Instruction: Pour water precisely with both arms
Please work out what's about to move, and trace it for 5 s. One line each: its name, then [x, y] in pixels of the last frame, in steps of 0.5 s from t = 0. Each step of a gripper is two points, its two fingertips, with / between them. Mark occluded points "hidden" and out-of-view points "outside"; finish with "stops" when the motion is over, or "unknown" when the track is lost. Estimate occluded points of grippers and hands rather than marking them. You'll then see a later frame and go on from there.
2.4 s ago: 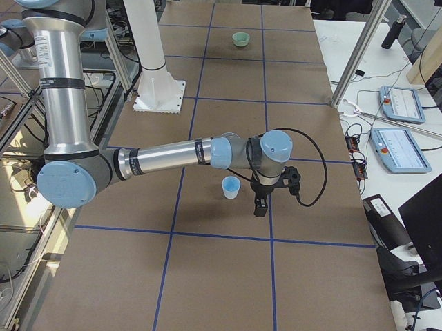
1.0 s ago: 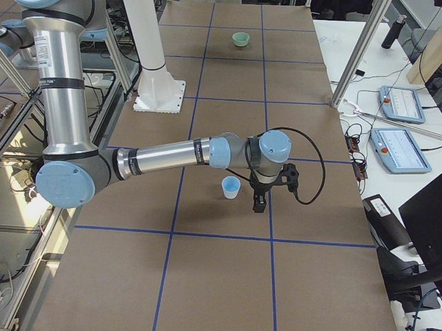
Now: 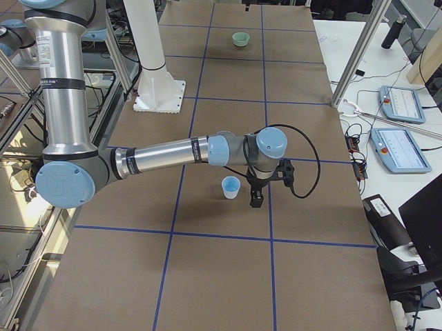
pale green bowl: [240, 39] [240, 39] [240, 39] [241, 40] [243, 46] [245, 51] [238, 78] [235, 91] [234, 93] stops
robot's left gripper: [248, 9]/[247, 15] [245, 24]/[245, 29] [243, 30]/[242, 36] [242, 35]/[241, 37] [245, 38]/[245, 38] [242, 55]/[242, 55] [236, 79]/[236, 79] [233, 88]/[233, 89] [232, 90]/[232, 90] [232, 89]/[232, 91] [239, 76]/[240, 81]

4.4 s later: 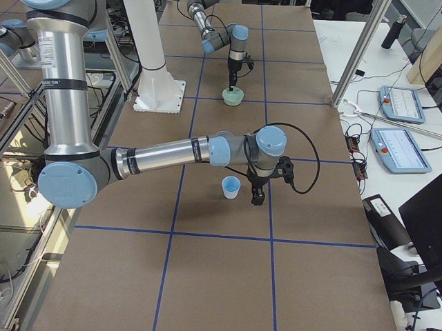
robot's left gripper: [232, 89]/[232, 91] [238, 78]/[239, 83] [242, 70]/[244, 75] stops
robot's right gripper: [251, 180]/[254, 202] [248, 180]/[253, 202] [232, 179]/[239, 199] [221, 173]/[230, 191] [217, 182]/[228, 199] [216, 183]/[228, 199] [217, 181]/[229, 196] [222, 183]/[234, 198] [227, 183]/[238, 198] stops

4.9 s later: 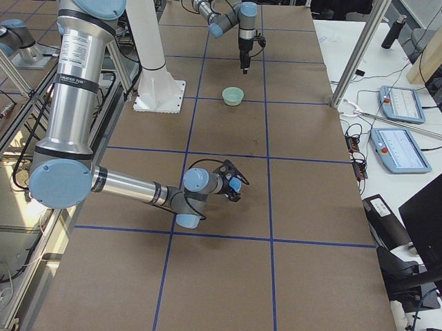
light blue cup: [233, 185] [239, 171] [245, 157] [252, 142] [249, 110] [242, 98] [235, 89] [231, 87] [228, 87] stops
robot's left gripper: [243, 69]/[246, 74] [243, 69]/[246, 74] [245, 66]/[247, 71] [250, 60]/[252, 65] [257, 51]/[259, 56] [261, 46]/[262, 51] [262, 39]/[263, 45] [264, 28]/[264, 33] stops
robot's right gripper: [227, 180]/[239, 195] [228, 180]/[238, 193] [233, 169]/[242, 180] [247, 140]/[256, 149] [247, 107]/[255, 114] [233, 89]/[241, 94] [230, 87]/[238, 90] [227, 87]/[236, 88] [224, 91]/[233, 90] stops

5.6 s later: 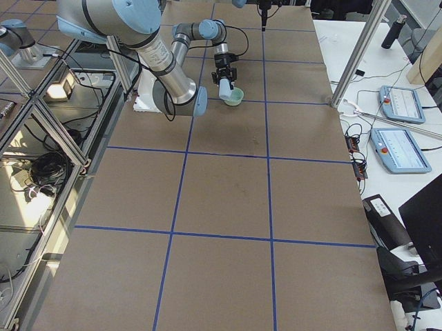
light blue cup: [225, 89] [226, 88] [233, 91] [244, 104] [253, 127] [261, 150] [260, 173] [255, 179] [250, 186] [248, 188] [246, 188]
robot's right gripper: [221, 91]/[231, 90] [221, 90]/[229, 90] [230, 89]/[236, 93] [244, 100]/[249, 107] [255, 124]/[258, 133] [263, 153]/[265, 165] [259, 174]/[262, 187] [255, 182]/[259, 195] [249, 182]/[253, 195] [246, 180]/[252, 197] [244, 176]/[250, 194]

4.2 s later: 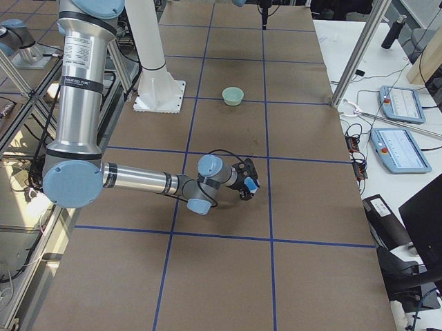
robot's left gripper: [265, 24]/[265, 30] [265, 24]/[265, 30] [265, 24]/[265, 30] [265, 24]/[265, 29] [260, 35]/[261, 41] [244, 60]/[245, 66] [234, 77]/[234, 83] [233, 83]/[233, 90] [232, 85]/[232, 91] [232, 88]/[232, 92] [232, 90]/[232, 90]
robot's right gripper: [248, 182]/[253, 195] [246, 179]/[252, 196] [242, 175]/[248, 193] [238, 175]/[244, 193] [240, 178]/[246, 198] [251, 182]/[258, 202] [260, 177]/[268, 198] [258, 179]/[265, 200] [256, 181]/[263, 203] stops

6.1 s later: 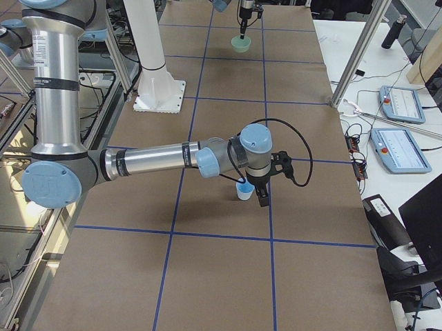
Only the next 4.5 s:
robot's left gripper: [243, 34]/[242, 35] [243, 31]/[243, 31] [244, 32]/[244, 32] [244, 32]/[243, 34] [250, 21]/[248, 27] [256, 2]/[254, 8] outside/[253, 0] stops
robot's right gripper: [256, 182]/[263, 203] [256, 182]/[262, 204] [256, 183]/[262, 204] [256, 182]/[262, 204] [255, 184]/[261, 206] [252, 192]/[257, 213] [255, 189]/[259, 211] [257, 187]/[260, 209] [260, 184]/[262, 206] [260, 182]/[262, 204]

